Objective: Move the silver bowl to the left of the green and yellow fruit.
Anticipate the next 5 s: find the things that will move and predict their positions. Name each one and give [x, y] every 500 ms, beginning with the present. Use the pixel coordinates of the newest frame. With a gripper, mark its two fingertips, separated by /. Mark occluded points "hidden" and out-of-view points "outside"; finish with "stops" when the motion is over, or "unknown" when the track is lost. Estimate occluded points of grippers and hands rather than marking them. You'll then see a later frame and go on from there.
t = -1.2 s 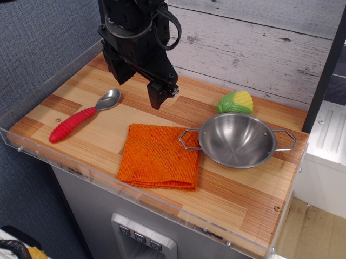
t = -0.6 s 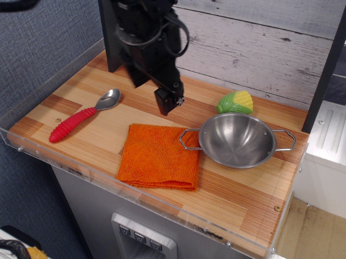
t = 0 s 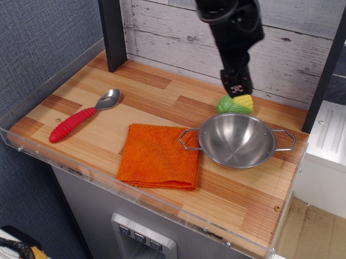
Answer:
silver bowl: [237, 140] [237, 140] [237, 140] [237, 140] [237, 140] [237, 140] [237, 140] [245, 144] [256, 135] [251, 92] [229, 61]
black robot gripper: [237, 69]/[240, 97] [276, 82]/[262, 116] [268, 110]/[252, 146] [260, 134]/[244, 170] [257, 138]/[241, 174] [253, 143]/[239, 178] [249, 147]/[236, 182] [249, 162]/[244, 176] [255, 149]/[253, 156] [248, 97]/[246, 103] [225, 63]/[224, 69]

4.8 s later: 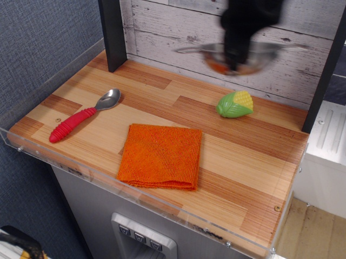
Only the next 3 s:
silver bowl: [241, 58] [211, 67] [181, 75] [156, 84] [156, 89] [158, 92] [158, 92]
black robot gripper: [237, 60]/[236, 66] [207, 68]/[206, 73] [176, 75]/[176, 80] [152, 83]/[153, 88] [155, 94]/[156, 99] [160, 102]/[162, 108] [163, 104]/[165, 110]

